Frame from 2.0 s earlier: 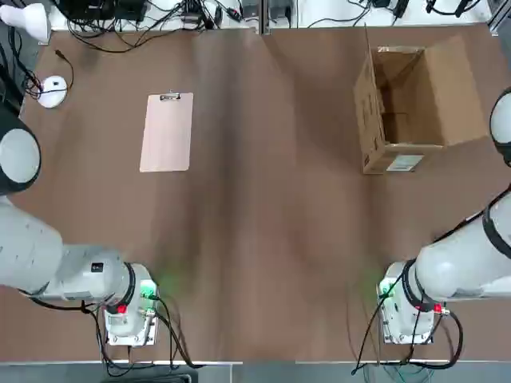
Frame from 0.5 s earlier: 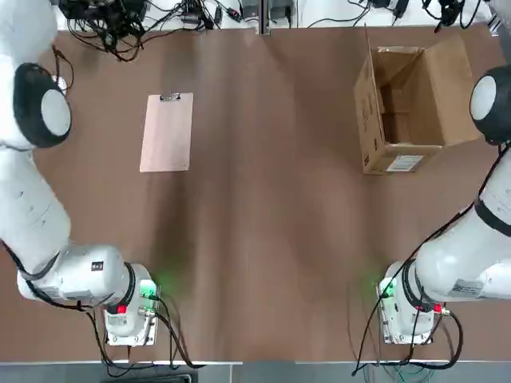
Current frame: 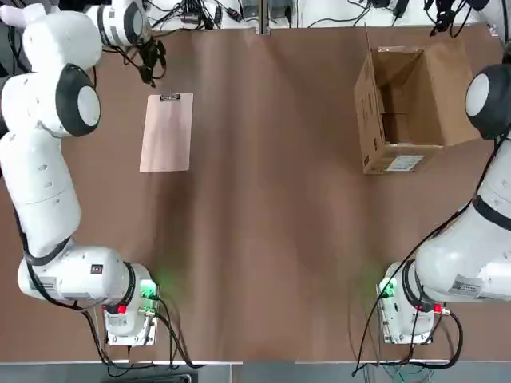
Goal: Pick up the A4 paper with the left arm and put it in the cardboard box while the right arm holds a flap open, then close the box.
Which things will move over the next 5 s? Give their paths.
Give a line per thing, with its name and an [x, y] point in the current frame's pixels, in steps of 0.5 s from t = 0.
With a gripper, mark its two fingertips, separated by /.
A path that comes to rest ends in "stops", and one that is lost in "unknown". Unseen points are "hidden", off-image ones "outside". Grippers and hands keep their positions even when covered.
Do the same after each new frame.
pink paper on clipboard: [167, 132] [167, 132] [167, 132] [167, 132] [167, 129] [166, 129] [165, 128] [166, 125] [162, 117] [153, 105] [142, 95]
brown cardboard box: [410, 109] [410, 109] [410, 109] [411, 108] [411, 106] [389, 106] [356, 105] [323, 101] [298, 98] [279, 112] [277, 113]
left gripper: [152, 87]/[156, 83] [164, 102]/[168, 98] [164, 106]/[168, 101] [167, 101]/[169, 99] [168, 98]/[170, 96] [168, 98]/[170, 96] [168, 97]/[171, 94] [168, 93]/[171, 91] [163, 81]/[165, 78] [157, 66]/[159, 64] [148, 55]/[150, 53]
right gripper: [431, 36]/[438, 32] [423, 52]/[431, 47] [421, 59]/[429, 54] [418, 55]/[421, 53] [416, 52]/[419, 49] [390, 49]/[394, 46] [360, 47]/[363, 45] [336, 46]/[339, 45] [320, 45]/[323, 44] [300, 63]/[303, 61] [299, 68]/[303, 67]

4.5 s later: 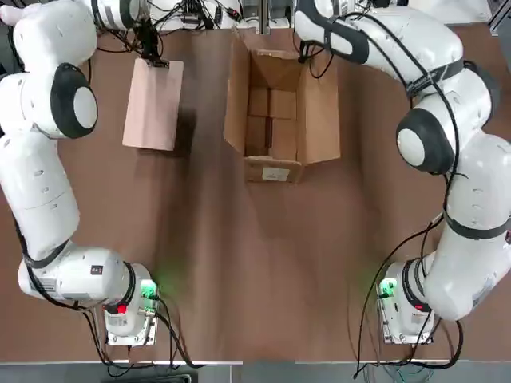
pink paper on clipboard: [153, 105] [142, 95] [131, 85] [128, 76] [147, 69] [180, 66] [218, 64] [249, 59] [268, 64] [268, 67] [269, 76]
left gripper: [157, 66]/[159, 64] [148, 55]/[150, 53] [139, 44]/[142, 42] [138, 31]/[141, 29] [155, 19]/[157, 16] [183, 12]/[185, 10] [215, 9]/[217, 6] [243, 3]/[246, 2] [264, 13]/[267, 10] [264, 18]/[267, 16] [265, 30]/[268, 27]
right gripper: [300, 63]/[303, 61] [299, 68]/[303, 67] [298, 73]/[302, 72] [296, 72]/[300, 71] [318, 47]/[326, 44] [369, 15]/[385, 12] [404, 5]/[431, 11] [416, 7]/[445, 15] [418, 12]/[448, 17] stops

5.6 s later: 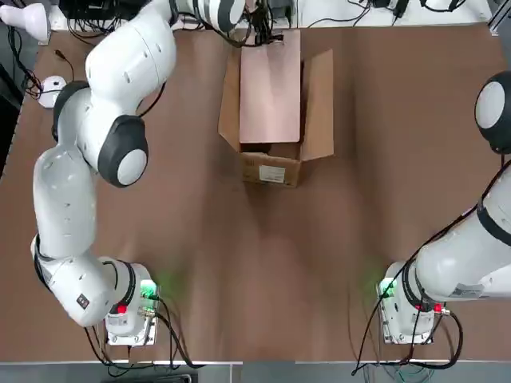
pink paper on clipboard: [271, 87] [272, 95] [273, 103] [274, 109] [274, 117] [272, 131] stops
left gripper: [267, 43]/[269, 41] [268, 52]/[270, 49] [269, 60]/[272, 57] [270, 67]/[272, 65] [270, 75]/[273, 72] [267, 77]/[272, 75] [244, 52]/[250, 50] [208, 30]/[213, 28] [208, 45]/[212, 42] [232, 64]/[235, 62] [255, 65]/[259, 63]
right gripper: [422, 6]/[451, 10] [421, 11]/[450, 16] [421, 17]/[450, 22] [421, 24]/[450, 30] [421, 29]/[449, 35] [421, 29]/[449, 35] [421, 35]/[449, 41] [408, 64]/[434, 68] [386, 93]/[404, 95] [364, 110]/[372, 111] [340, 121]/[343, 122]

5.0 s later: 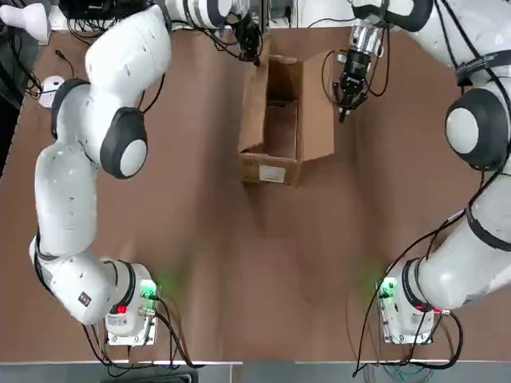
brown cardboard box: [280, 117] [279, 117] [274, 117] stops
left gripper: [255, 65]/[259, 63] [263, 81]/[266, 79] [259, 68]/[262, 65] [217, 48]/[220, 45] [175, 27]/[178, 25] [136, 18]/[139, 15] outside outside outside outside outside
right gripper: [340, 121]/[343, 122] [333, 116]/[335, 117] [318, 107]/[320, 108] [301, 117]/[304, 118] [284, 127]/[287, 128] [278, 132]/[281, 133] [278, 135]/[281, 136] [278, 131]/[283, 134] [281, 96]/[296, 104] [309, 61]/[326, 71] [379, 30]/[396, 34]

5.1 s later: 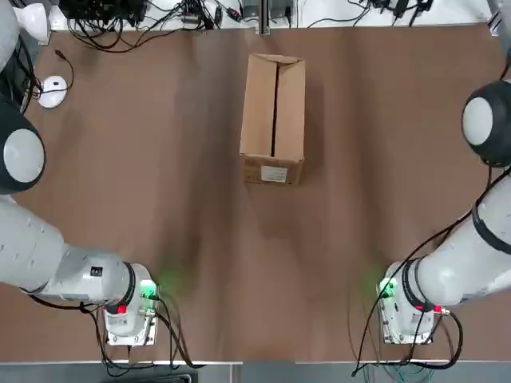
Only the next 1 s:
right gripper: [393, 23]/[410, 26] [422, 6]/[453, 15] [432, 10]/[463, 18]

